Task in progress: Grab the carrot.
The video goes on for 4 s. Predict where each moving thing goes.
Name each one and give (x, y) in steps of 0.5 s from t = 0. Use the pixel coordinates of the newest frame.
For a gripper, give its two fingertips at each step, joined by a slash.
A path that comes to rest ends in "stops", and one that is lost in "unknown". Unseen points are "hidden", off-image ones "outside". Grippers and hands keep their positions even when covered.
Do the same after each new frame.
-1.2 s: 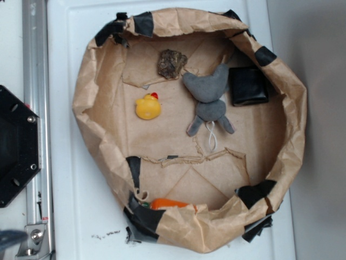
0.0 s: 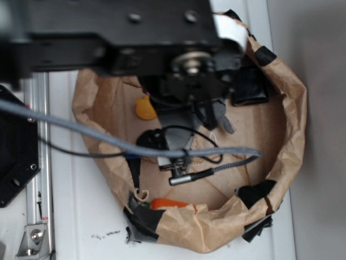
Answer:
orange toy carrot: (185, 210) (185, 210) (185, 210) (185, 214) (187, 214) (188, 211) (186, 192) (185, 162) (185, 142)
black robot gripper: (170, 122)/(162, 57) (183, 152)/(167, 89) (187, 192)/(170, 130) (180, 199)/(158, 138) (181, 201)/(156, 141) (187, 205)/(162, 150) (188, 202)/(176, 165) (183, 174)/(178, 150) (180, 154)/(175, 130)

